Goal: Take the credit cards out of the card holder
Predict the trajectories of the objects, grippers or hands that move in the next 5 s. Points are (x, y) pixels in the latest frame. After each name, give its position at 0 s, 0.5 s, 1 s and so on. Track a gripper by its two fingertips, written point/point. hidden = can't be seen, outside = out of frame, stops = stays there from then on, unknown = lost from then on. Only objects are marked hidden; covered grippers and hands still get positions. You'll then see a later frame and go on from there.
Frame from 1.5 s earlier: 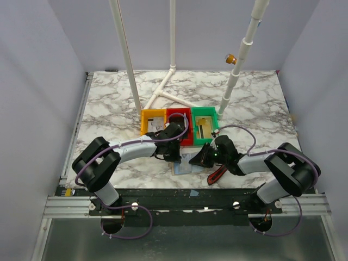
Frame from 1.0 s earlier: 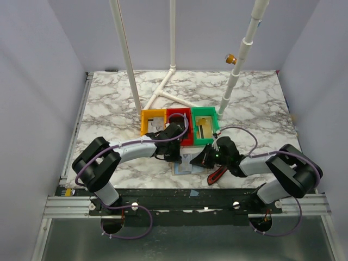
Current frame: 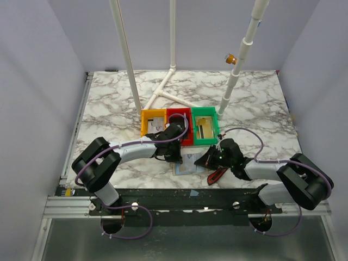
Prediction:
silver credit card: (189, 163) (192, 161) (195, 160) (198, 159) (195, 153) (193, 146) (185, 142) (178, 139) (175, 136) (162, 130) (156, 129)
robot's left gripper: (181, 162)/(181, 162) (181, 162)/(181, 162) (180, 162)/(180, 162) (177, 162)/(177, 162) (170, 153)/(182, 152) (163, 148)/(176, 145) (168, 147)/(178, 144) (173, 142)/(179, 139) (176, 138)/(176, 138) (161, 133)/(161, 133) (152, 130)/(152, 130)
robot's right gripper: (195, 163)/(195, 163) (200, 163)/(200, 163) (203, 162)/(203, 162) (202, 158)/(202, 158) (200, 153)/(200, 153) (197, 145)/(197, 145) (189, 139)/(189, 139) (183, 138)/(183, 138) (182, 137)/(184, 139) (185, 133)/(197, 138) (188, 136)/(200, 139)

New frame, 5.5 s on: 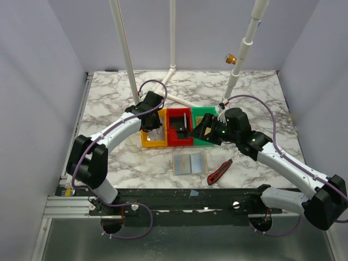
robot's left gripper: (156, 126)/(156, 126) (159, 126)/(160, 126) (154, 127)/(161, 126) (149, 122)/(157, 121) (145, 136)/(153, 135) (144, 140)/(152, 138) (144, 141)/(152, 140) (145, 141)/(153, 140) (149, 143)/(157, 142) (169, 151)/(172, 151) (184, 153)/(184, 154)
robot's right gripper: (189, 135)/(201, 138) (189, 134)/(201, 138) (189, 134)/(201, 138) (188, 138)/(201, 142) (180, 164)/(191, 162) (183, 166)/(183, 166) (180, 165)/(180, 165) (181, 165)/(181, 165) (187, 164)/(187, 164) (193, 164)/(193, 164) (195, 164)/(195, 164)

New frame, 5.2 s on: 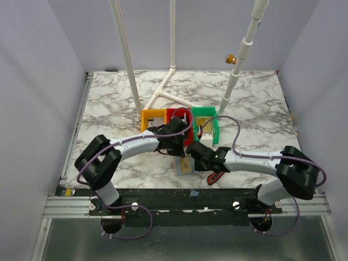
robot's left gripper: (184, 156)/(184, 156) (190, 157)/(190, 157) (199, 159)/(199, 159) (198, 160)/(198, 160) (182, 160)/(182, 160) (180, 162)/(180, 162) (180, 163)/(180, 163) stops
robot's right gripper: (197, 165)/(197, 165) (197, 163)/(197, 163) (203, 155)/(203, 155) (205, 158)/(205, 158) (195, 157)/(200, 158) (189, 160)/(193, 162) (190, 161)/(194, 162) (192, 161)/(195, 163) (193, 163)/(194, 163) stops

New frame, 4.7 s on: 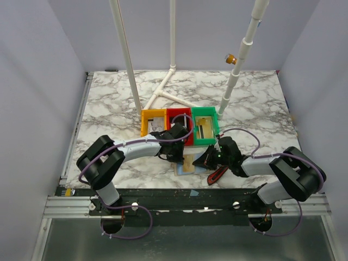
gold credit card: (188, 163) (189, 163) (189, 163) (190, 163) (189, 163) (190, 163) (195, 163) (198, 163) (200, 162) (200, 158) (195, 150)
robot's left gripper: (183, 163)/(183, 163) (182, 162)/(182, 162) (182, 162)/(182, 162) (182, 162)/(182, 162) (182, 162)/(182, 162) (182, 162)/(182, 162) (181, 162)/(181, 162) (181, 162)/(181, 162) (180, 162)/(180, 162) (177, 160)/(180, 160) (173, 150)/(187, 148)
robot's right gripper: (194, 163)/(194, 163) (194, 163)/(194, 163) (195, 163)/(195, 163) (196, 163)/(196, 163) (195, 163)/(195, 163) (195, 163)/(195, 163) (200, 161)/(200, 161) (203, 162)/(203, 162) (205, 161)/(205, 161) (204, 156)/(204, 156) (200, 148)/(200, 148)

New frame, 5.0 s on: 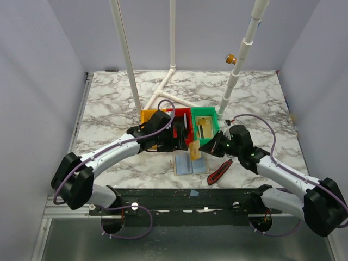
gold credit card: (195, 150) (188, 141) (184, 139) (184, 139) (188, 135) (197, 128) (205, 122) (206, 123) (204, 128) stops
robot's left gripper: (173, 150)/(187, 148) (177, 146)/(188, 142) (182, 140)/(185, 138) (184, 138)/(184, 138) (186, 132)/(186, 132) (200, 124)/(200, 124) (206, 121)/(206, 121) (208, 122)/(208, 122) (205, 122)/(212, 120) (204, 114)/(213, 112) (180, 123)/(191, 121)
robot's right gripper: (200, 148)/(200, 148) (193, 139)/(193, 139) (190, 137)/(190, 137) (189, 136)/(193, 141) (202, 129)/(214, 137) (214, 130)/(226, 139) (214, 130)/(227, 139) (214, 130)/(227, 139) (213, 131)/(226, 139) (212, 131)/(225, 140) (203, 138)/(218, 145)

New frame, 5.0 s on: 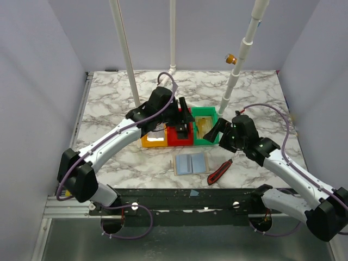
robot's left gripper: (182, 121)/(193, 119) (160, 144)/(172, 142) (154, 149)/(166, 147) (153, 151)/(165, 148) (153, 152)/(165, 149) (154, 152)/(166, 149) (156, 153)/(167, 150) (159, 153)/(170, 151) (173, 153)/(174, 153) (181, 158)/(181, 158) (183, 161)/(183, 161)
robot's right gripper: (204, 137)/(219, 144) (189, 157)/(205, 158) (184, 159)/(190, 159) (181, 163)/(181, 163) (180, 164)/(180, 164) (182, 166)/(182, 166) (186, 164)/(186, 164) (191, 163)/(191, 163) stops

